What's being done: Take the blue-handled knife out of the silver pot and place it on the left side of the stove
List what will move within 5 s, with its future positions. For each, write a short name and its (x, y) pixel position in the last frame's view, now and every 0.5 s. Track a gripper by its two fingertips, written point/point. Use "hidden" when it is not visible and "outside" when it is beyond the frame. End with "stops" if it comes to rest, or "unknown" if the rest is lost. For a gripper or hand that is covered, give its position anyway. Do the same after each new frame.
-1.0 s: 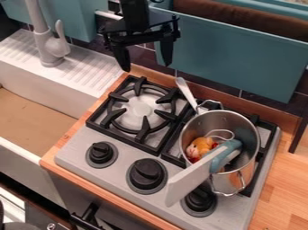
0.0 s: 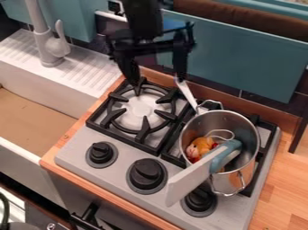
blue-handled toy knife: (202, 171) (202, 171) (202, 171) (200, 170) (199, 170) (190, 151) (177, 121) (160, 92) (123, 68) (101, 72) (102, 94)
silver pot: (219, 149) (219, 149) (219, 149) (219, 149) (219, 149) (222, 148) (227, 145) (231, 143) stops
orange plush toy: (206, 153) (206, 153) (206, 153) (206, 153) (206, 153) (210, 151) (216, 149) (223, 146) (229, 144) (231, 143) (231, 143)
black robot gripper: (136, 85)/(181, 81) (155, 117)/(206, 120) (160, 153)/(213, 164) (168, 163)/(208, 173) (176, 173)/(202, 183) (175, 158)/(195, 168) (169, 128)/(185, 136) (157, 99)/(170, 106) (120, 76)/(131, 82) (96, 79)/(107, 84) (93, 101)/(103, 107)

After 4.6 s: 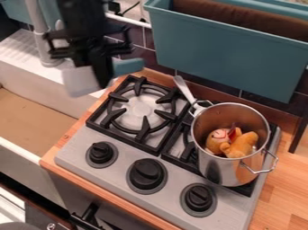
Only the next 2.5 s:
blue-handled toy knife: (99, 76) (102, 98) (107, 116) (114, 130) (115, 133) (115, 133)
black robot gripper: (93, 83)/(104, 88) (93, 106)/(103, 112) (96, 123)/(107, 130) (101, 133)/(119, 140) (95, 129)/(129, 139) (95, 113)/(132, 121)

